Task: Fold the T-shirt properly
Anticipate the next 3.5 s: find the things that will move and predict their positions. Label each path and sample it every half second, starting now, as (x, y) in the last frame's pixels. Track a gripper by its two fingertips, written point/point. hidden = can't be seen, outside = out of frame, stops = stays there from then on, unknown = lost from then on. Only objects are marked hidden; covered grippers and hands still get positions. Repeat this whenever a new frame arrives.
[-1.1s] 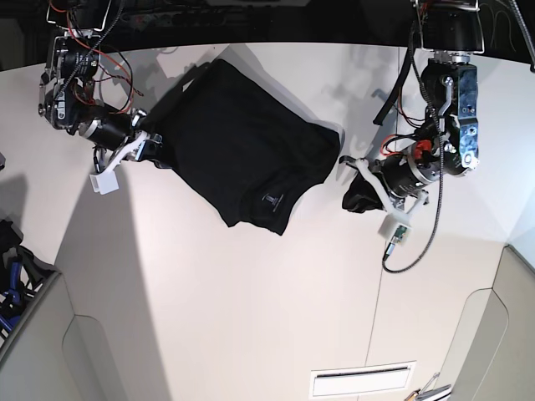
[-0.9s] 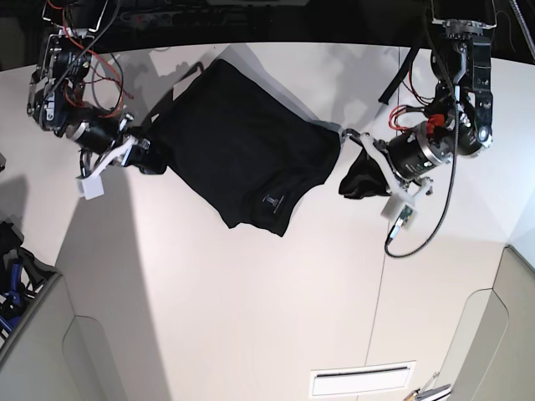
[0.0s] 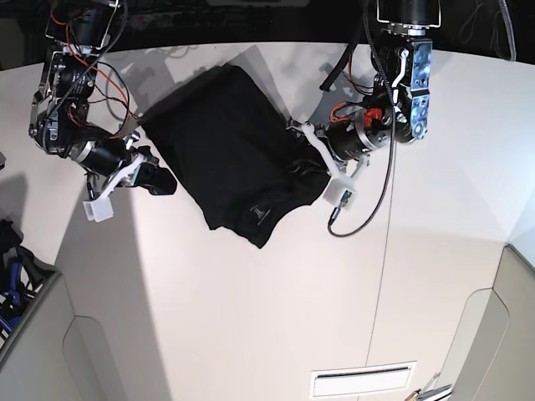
black T-shirt: (234, 155) (243, 167) (254, 177) (268, 183) (277, 186) stops
robot's left gripper: (279, 171)/(273, 168) (281, 218)/(275, 215) (337, 196)/(331, 192) (404, 166)/(397, 163) (415, 39)/(409, 35) outside outside outside
robot's right gripper: (162, 192)/(161, 192) (165, 159)/(165, 159) (220, 170)/(220, 170) (199, 177)/(199, 177) (136, 79)/(136, 79) outside outside outside

